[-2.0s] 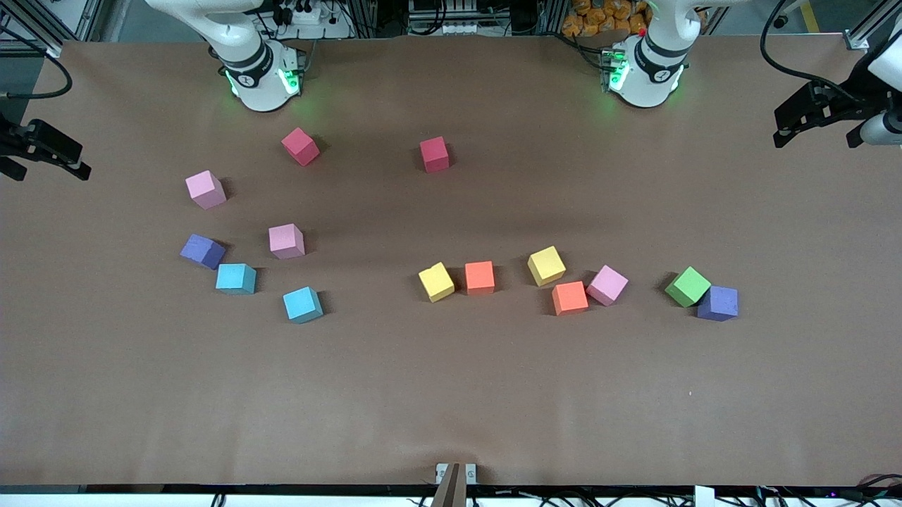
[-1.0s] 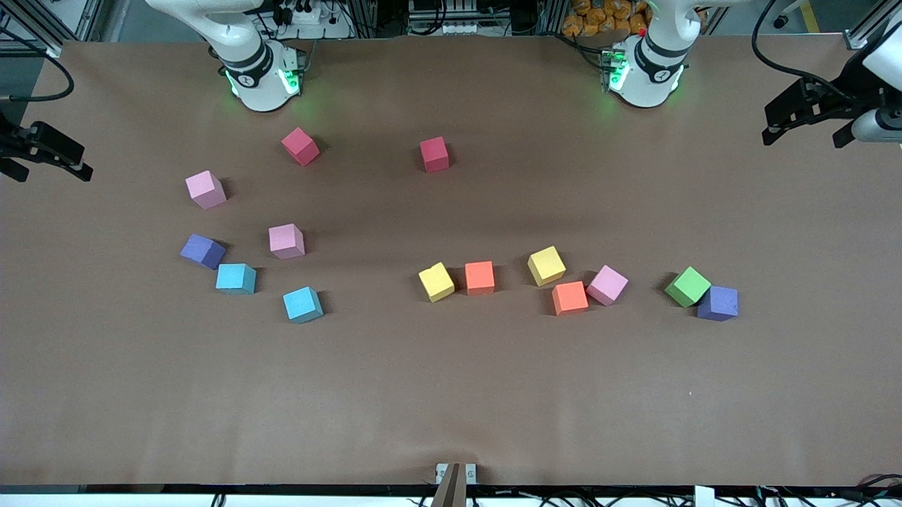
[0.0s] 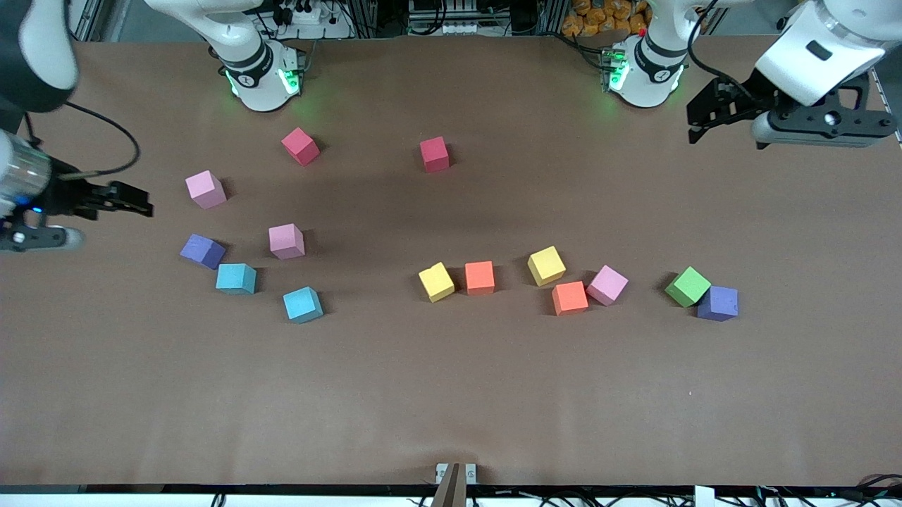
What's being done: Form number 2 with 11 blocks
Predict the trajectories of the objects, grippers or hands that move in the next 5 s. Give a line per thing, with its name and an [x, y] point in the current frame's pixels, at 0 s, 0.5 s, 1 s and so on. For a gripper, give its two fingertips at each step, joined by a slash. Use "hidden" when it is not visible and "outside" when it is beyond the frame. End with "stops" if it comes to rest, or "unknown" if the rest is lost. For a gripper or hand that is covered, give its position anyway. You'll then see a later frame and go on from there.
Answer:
crimson block: [434, 155] [434, 155] [434, 155] [434, 155] [434, 155] [434, 155] [434, 155] [434, 155] [434, 151] [432, 138] [435, 134]
robot's left gripper: [691, 141]/[753, 145] [624, 145]/[682, 144] [541, 153]/[593, 148] [479, 150]/[523, 140] [449, 157]/[486, 145] [422, 155]/[454, 139] [415, 155]/[446, 140] [417, 158]/[447, 144] [424, 159]/[446, 151] [419, 141]/[439, 136] [425, 133]/[445, 132]
robot's right gripper: [101, 216]/[153, 213] [176, 235]/[222, 227] [208, 234]/[250, 225] [241, 235]/[279, 225] [250, 242]/[287, 233] [255, 244]/[291, 236] [261, 246]/[296, 239] [263, 248]/[298, 241] [279, 247]/[300, 242] [279, 251]/[302, 244] [272, 259]/[291, 245]

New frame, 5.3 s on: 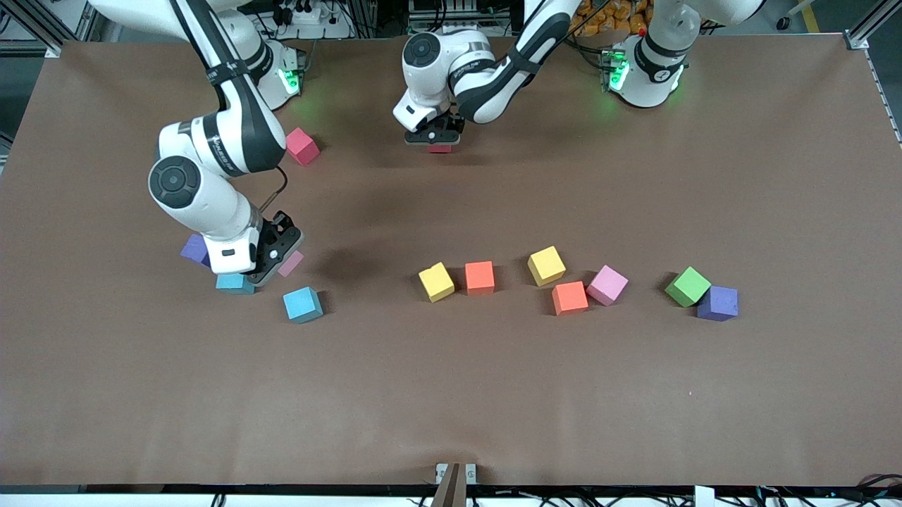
pink block: [283, 259] [288, 257] [292, 256] [297, 256] [302, 254] [323, 244] [357, 215] [390, 168] [400, 146] stops
robot's left gripper: [428, 136]/[449, 136] [429, 137]/[450, 137] [431, 141]/[452, 140] [426, 140]/[458, 138] [421, 139]/[455, 136] [432, 149]/[468, 145] [467, 191]/[504, 183] [500, 214]/[539, 202] [529, 234]/[569, 221] [530, 249]/[567, 234] [538, 266]/[573, 250]
robot's right gripper: [272, 265]/[289, 247] [279, 265]/[293, 246] [282, 265]/[296, 245] [289, 264]/[303, 244] [292, 263]/[304, 242] [312, 257]/[322, 235] [360, 228]/[365, 205] [393, 174]/[393, 153] [405, 150]/[405, 130] [404, 155]/[404, 137] [410, 156]/[408, 138]

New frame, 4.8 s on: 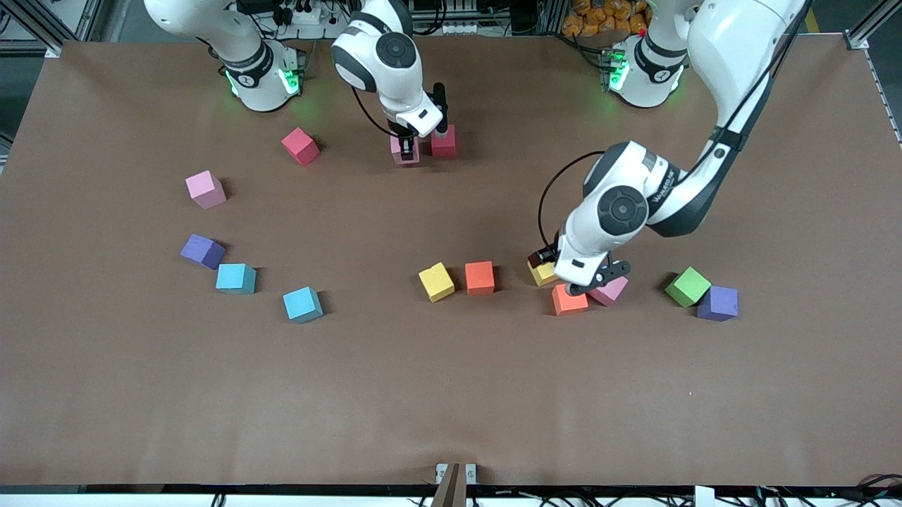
yellow block: [547, 265] [547, 265] [547, 265] [547, 265] [547, 265] [551, 266] [555, 267] [560, 263] [545, 236] [528, 208] [523, 205]
robot's left gripper: [539, 262]/[574, 246] [536, 268]/[570, 252] [533, 271]/[566, 256] [534, 271]/[567, 257] [535, 271]/[566, 258] [539, 270]/[560, 262] [542, 274]/[561, 265] [549, 269]/[569, 261] [545, 241]/[566, 231] [520, 213]/[539, 200] [517, 211]/[534, 195]
robot's right gripper: [408, 156]/[407, 138] [410, 156]/[409, 138] [414, 151]/[414, 133] [415, 151]/[415, 133] [418, 150]/[417, 132] [421, 150]/[420, 132] [421, 153]/[421, 132] [422, 157]/[422, 126] [423, 154]/[423, 123] [415, 154]/[418, 121] [356, 215]/[376, 180]

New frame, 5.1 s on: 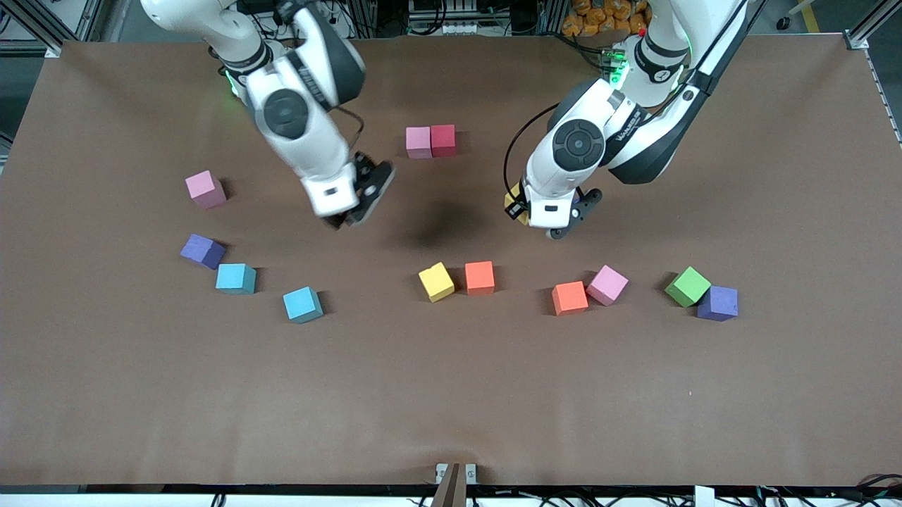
yellow block: [523, 204] [513, 197] [511, 185] [506, 174] [496, 166] [488, 158] [483, 149] [477, 141] [475, 138] stops
light blue block: [302, 304] [302, 304] [302, 304] [302, 304] [302, 304] [302, 304] [302, 304] [302, 304] [309, 298] [337, 275] [358, 261]
robot's left gripper: [516, 210]/[533, 194] [508, 206]/[519, 186] [510, 200]/[518, 180] [506, 188]/[510, 167] [494, 178]/[496, 158] [487, 169]/[488, 149] [485, 162]/[486, 142] [478, 151]/[479, 131] [475, 149]/[475, 129] [473, 147]/[473, 128] [470, 143]/[470, 124]
robot's right gripper: [347, 222]/[369, 188] [290, 282]/[322, 254] [282, 308]/[314, 284] [285, 315]/[318, 295] [284, 322]/[318, 305] [281, 321]/[317, 306] [286, 321]/[322, 307] [292, 319]/[318, 309] [298, 315]/[322, 305] [326, 289]/[348, 279] [351, 274]/[374, 266]

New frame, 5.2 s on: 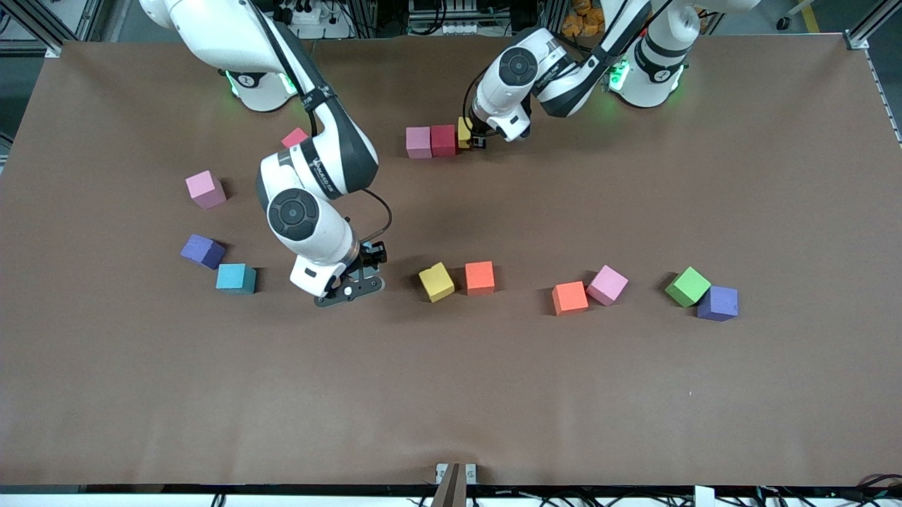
light blue block: [362, 259] [364, 256] [364, 255] [364, 255] [364, 255] [364, 255] [364, 255] [364, 255] [364, 255] [383, 244] [412, 227]
robot's left gripper: [470, 143]/[470, 124] [471, 144]/[471, 125] [472, 147]/[471, 128] [471, 147]/[471, 128] [472, 150]/[472, 131] [470, 149]/[470, 130] [469, 149]/[469, 130] [468, 151]/[468, 131] [467, 155]/[468, 122] [471, 154]/[475, 122] [479, 161]/[485, 129]
robot's right gripper: [352, 273]/[375, 266] [354, 271]/[377, 264] [354, 271]/[377, 264] [354, 271]/[377, 264] [354, 270]/[377, 263] [354, 270]/[377, 263] [354, 270]/[377, 263] [353, 269]/[377, 262] [353, 269]/[377, 262] [360, 265]/[383, 259] [398, 239]/[421, 234]

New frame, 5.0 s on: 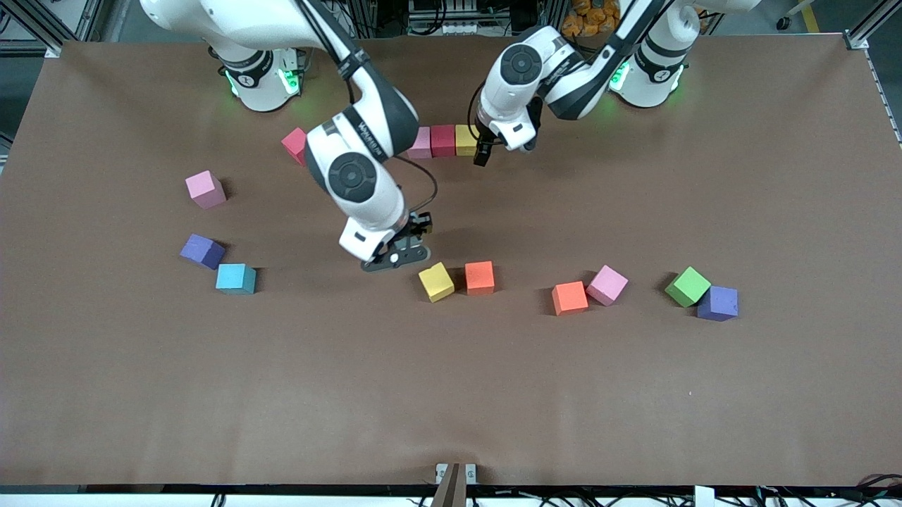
light blue block: [410, 230] [432, 205] [452, 182] [465, 170] [469, 167] stops
robot's left gripper: [477, 160]/[483, 127] [512, 199]/[522, 165] [593, 246]/[609, 212] [626, 267]/[656, 243] [624, 281]/[661, 268] [623, 299]/[650, 273] [604, 305]/[623, 273] [605, 299]/[622, 268] [601, 301]/[619, 271] [599, 297]/[610, 278] [602, 296]/[616, 279]
robot's right gripper: [395, 242]/[418, 236] [411, 222]/[434, 218] [444, 187]/[465, 185] [449, 183]/[470, 183] [455, 179]/[475, 179] [457, 174]/[477, 175] [458, 173]/[477, 173] [458, 173]/[478, 173] [458, 172]/[478, 173] [448, 170]/[480, 171] [449, 171]/[482, 171]

